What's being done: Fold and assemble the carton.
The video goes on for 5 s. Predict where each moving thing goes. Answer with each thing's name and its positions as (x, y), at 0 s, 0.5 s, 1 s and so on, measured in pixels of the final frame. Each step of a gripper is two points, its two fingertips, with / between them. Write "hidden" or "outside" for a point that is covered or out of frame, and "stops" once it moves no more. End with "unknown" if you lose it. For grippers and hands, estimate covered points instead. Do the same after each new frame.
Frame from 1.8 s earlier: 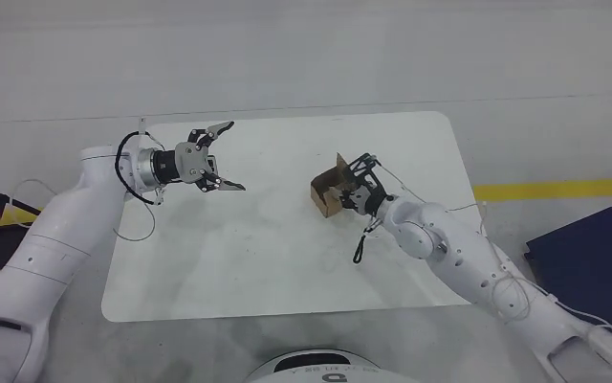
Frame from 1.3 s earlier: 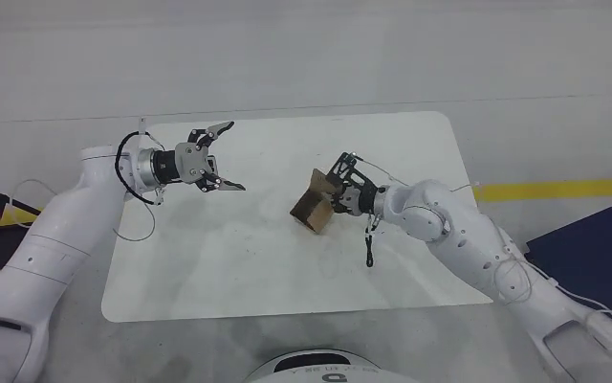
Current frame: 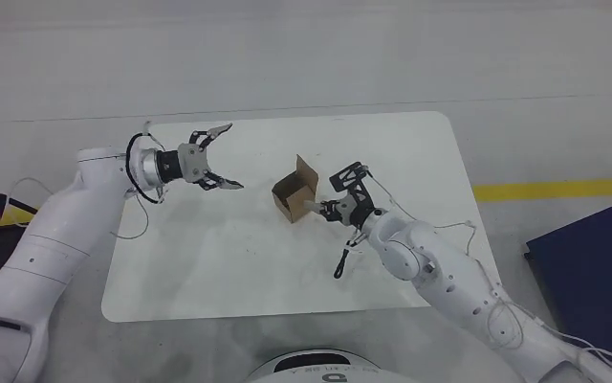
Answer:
small brown cardboard carton: (295, 191) (295, 191) (297, 193) (300, 197) (301, 199) (299, 199) (297, 196) (293, 176) (295, 164) (295, 187) (306, 189)
robot's left gripper: (243, 189)/(231, 122) (238, 192)/(267, 158) (259, 211)/(288, 190) (266, 214)/(303, 185) (248, 198)/(280, 174) (266, 203)/(293, 185) (275, 206)/(293, 200) (284, 183)/(284, 183) (289, 178)/(289, 178) (276, 200)/(277, 200) (284, 193)/(305, 197)
robot's right gripper: (304, 205)/(346, 178) (315, 200)/(361, 176) (354, 197)/(404, 179) (357, 199)/(408, 181) (356, 199)/(406, 181) (356, 199)/(406, 181) (356, 199)/(406, 181) (356, 199)/(406, 181) (356, 199)/(406, 181) (368, 199)/(409, 175) (358, 204)/(400, 176)

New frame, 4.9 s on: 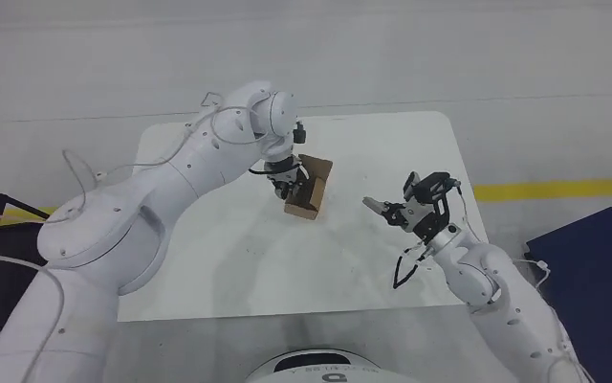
small brown cardboard carton: (308, 189) (298, 188) (292, 188) (292, 188) (292, 188) (289, 188) (281, 191) (298, 202) (303, 208) stops
robot's left gripper: (288, 194)/(295, 195) (273, 171)/(325, 162) (246, 142)/(256, 106) (246, 176)/(248, 144) (245, 180)/(247, 149) (245, 180)/(247, 149) (245, 180)/(247, 149) (245, 180)/(247, 149) (256, 203)/(282, 178) (272, 206)/(302, 184) (277, 203)/(305, 180)
robot's right gripper: (362, 202)/(404, 175) (344, 200)/(387, 175) (311, 200)/(360, 180) (306, 199)/(320, 195) (294, 189)/(317, 185) (285, 195)/(308, 190) (293, 191)/(297, 190) (310, 196)/(310, 196) (315, 206)/(316, 206) (305, 209)/(323, 186) (315, 201)/(315, 201)

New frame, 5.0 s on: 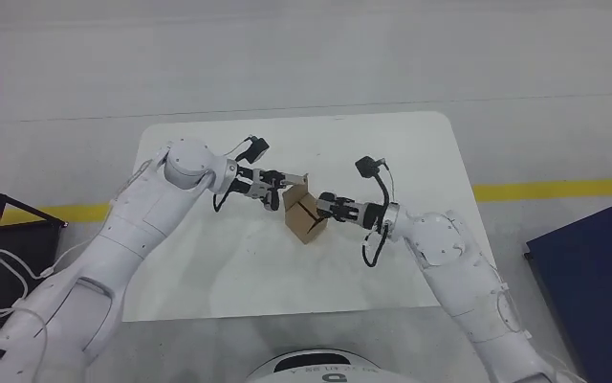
robot's left gripper: (277, 203)/(305, 180) (282, 193)/(302, 168) (285, 195)/(301, 169) (283, 197)/(297, 169) (281, 196)/(295, 168) (281, 196)/(295, 168) (281, 196)/(295, 168) (290, 191)/(302, 161) (296, 199)/(315, 170) (300, 202)/(320, 175) (302, 206)/(325, 179)
robot's right gripper: (315, 201)/(315, 201) (334, 219)/(334, 219) (320, 222)/(320, 222) (327, 186)/(328, 186) (317, 184)/(318, 184) (299, 203)/(299, 204) (299, 204)/(299, 204) (299, 204)/(299, 204) (300, 202)/(301, 202) (317, 199)/(319, 203) (333, 200)/(336, 203)

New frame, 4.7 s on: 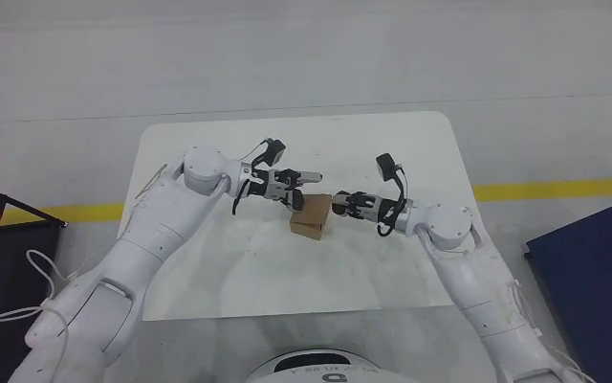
robot's left gripper: (301, 203)/(322, 176) (303, 205)/(325, 179) (303, 206)/(325, 180) (304, 207)/(326, 181) (302, 199)/(321, 171) (280, 197)/(296, 169) (285, 208)/(304, 182) (289, 210)/(309, 184) (291, 210)/(311, 185) (290, 213)/(313, 189) (290, 219)/(317, 198)
robot's right gripper: (330, 195)/(332, 199) (329, 206)/(331, 210) (324, 213)/(327, 217) (322, 210)/(329, 218) (321, 208)/(329, 217) (320, 206)/(329, 214) (320, 203)/(327, 210) (320, 207)/(320, 207) (315, 206)/(316, 207) stops

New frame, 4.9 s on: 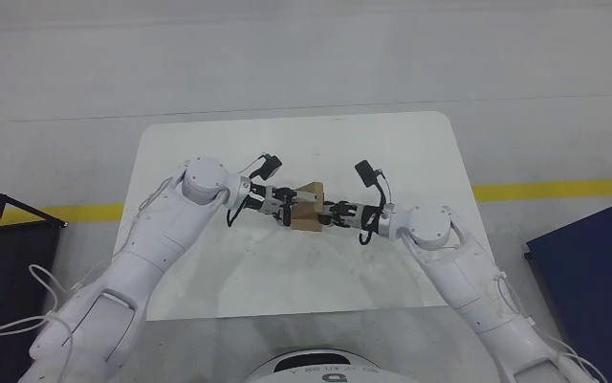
robot's left gripper: (290, 218)/(316, 197) (288, 212)/(313, 191) (283, 210)/(311, 192) (288, 211)/(317, 193) (288, 214)/(320, 199) (286, 217)/(320, 203) (287, 219)/(321, 205) (285, 220)/(320, 207) (283, 222)/(320, 212) (290, 214)/(322, 201) (254, 164)/(258, 138)
robot's right gripper: (315, 207)/(318, 210) (332, 195)/(334, 199) (321, 199)/(322, 200) (314, 203)/(315, 204) (313, 204)/(314, 205) (315, 207)/(315, 208) (315, 210)/(316, 211) (322, 205)/(324, 207) (336, 199)/(337, 200) (338, 195)/(339, 196) (320, 190)/(320, 190)

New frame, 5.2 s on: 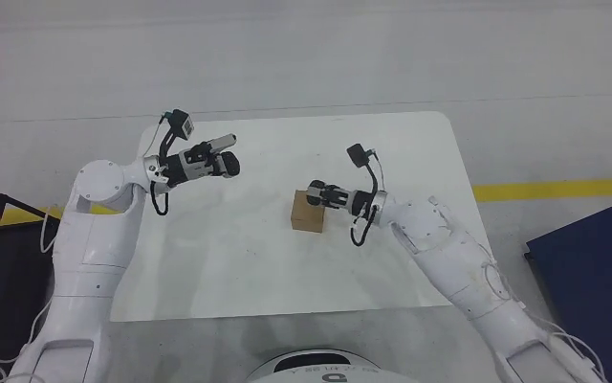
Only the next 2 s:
small brown cardboard carton: (308, 211) (309, 210) (305, 209) (288, 211) (277, 215)
robot's right gripper: (306, 189)/(306, 189) (299, 195)/(299, 195) (339, 198)/(339, 199) (328, 195)/(328, 195) (300, 211)/(300, 211)

